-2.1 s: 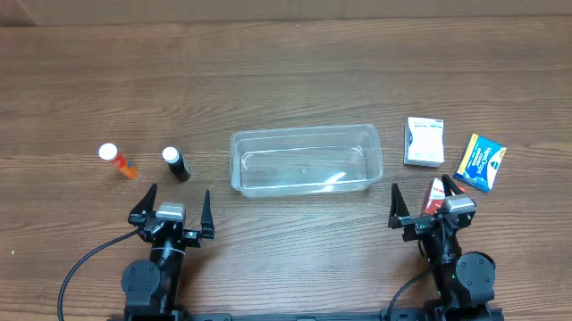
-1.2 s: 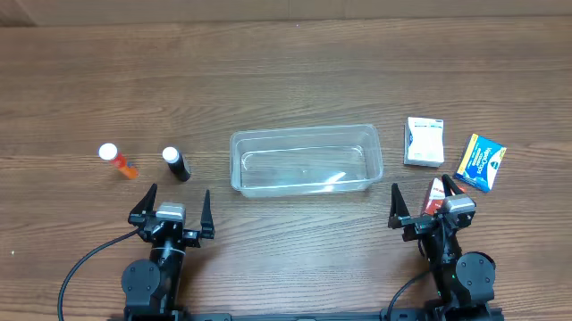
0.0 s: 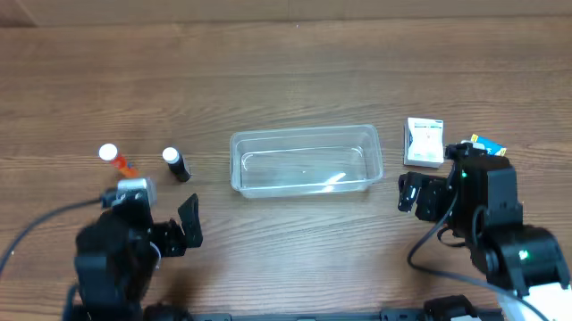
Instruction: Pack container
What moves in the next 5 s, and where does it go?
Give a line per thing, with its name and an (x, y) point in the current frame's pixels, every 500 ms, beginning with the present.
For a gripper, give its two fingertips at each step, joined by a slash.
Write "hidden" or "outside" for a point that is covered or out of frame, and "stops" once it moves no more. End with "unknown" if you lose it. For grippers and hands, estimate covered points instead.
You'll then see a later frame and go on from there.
dark bottle with white cap: (176, 164) hidden (176, 164) (180, 162) (193, 154) (197, 152) (197, 152) (197, 153) hidden hidden hidden
robot's left gripper: (142, 202)/(194, 198) (152, 165)/(200, 153) (164, 173)/(198, 160) (167, 169)/(179, 165) (215, 131)/(229, 130) (173, 127)/(212, 112) (186, 165)/(219, 145) (192, 169)/(214, 153) (187, 164)/(204, 154) (251, 132)/(274, 141) (262, 154)/(277, 169)
robot's right gripper: (403, 183)/(453, 188) (415, 191)/(465, 199) (412, 191)/(462, 198) stops

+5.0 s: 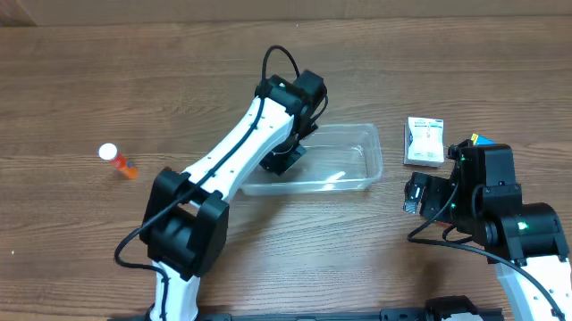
orange tube with white cap: (118, 161) (118, 161) hidden (118, 161) (118, 161) hidden (241, 146) (238, 149) stops
robot's left gripper: (262, 154)/(278, 169) (240, 140)/(268, 157) (89, 159)/(135, 132) (103, 171)/(143, 148) (117, 166)/(126, 160) (204, 146)/(216, 145) (237, 153)/(247, 153) (229, 146)/(254, 146) (117, 124)/(175, 105) stops
robot's right gripper: (410, 192)/(459, 200) (410, 194)/(459, 201) (410, 193)/(459, 201) (410, 194)/(459, 201) (410, 194)/(459, 201) (410, 194)/(459, 201) (409, 194)/(459, 202) (409, 195)/(459, 202) (433, 112)/(487, 122) (412, 138)/(455, 138) (407, 149)/(440, 150)

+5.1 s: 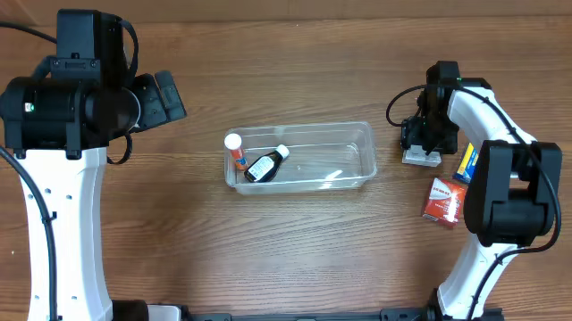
white box: (423, 142) (396, 148) (370, 154) (343, 160) stops
blue and yellow box: (481, 162) (481, 162) (481, 162) (481, 162) (480, 162) (478, 162) (425, 124) (330, 138) (310, 153) (310, 161) (310, 161)
red box: (444, 202) (444, 202) (444, 202) (444, 202) (444, 202) (444, 202) (444, 202) hidden hidden (444, 202) (432, 195)
robot's right gripper: (409, 149)/(438, 150) (376, 126)/(414, 120) (322, 161)/(354, 154) (328, 166)/(371, 160) (507, 113)/(551, 142) (458, 154)/(494, 173) (425, 109)/(466, 118) (295, 149)/(331, 144) (292, 157)/(335, 153) (469, 134)/(517, 166) (423, 195)/(464, 213)

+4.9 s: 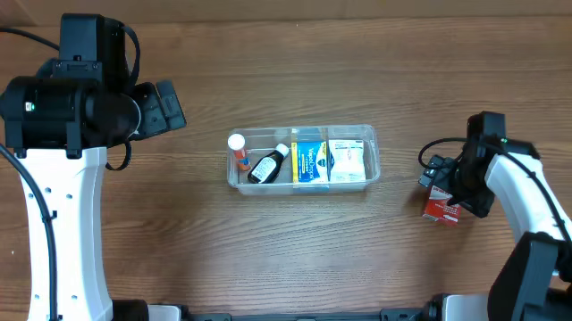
red box: (444, 202) (399, 176) (354, 151) (350, 155) stops
robot's left gripper: (118, 132)/(174, 112) (118, 132)/(174, 112) (118, 134)/(174, 115) (120, 132)/(172, 116) (134, 128)/(188, 115) (118, 231)/(176, 225) (120, 256)/(178, 249) (120, 256)/(178, 249) (120, 256)/(178, 249) (112, 236)/(171, 231) (156, 187)/(204, 191)
robot's right gripper: (428, 186)/(469, 205) (426, 197)/(454, 209) (336, 155)/(366, 151) (333, 144)/(379, 139) (375, 113)/(428, 109) (405, 196)/(457, 197) (411, 199)/(463, 200) (415, 173)/(469, 169) (406, 181)/(457, 177) stops

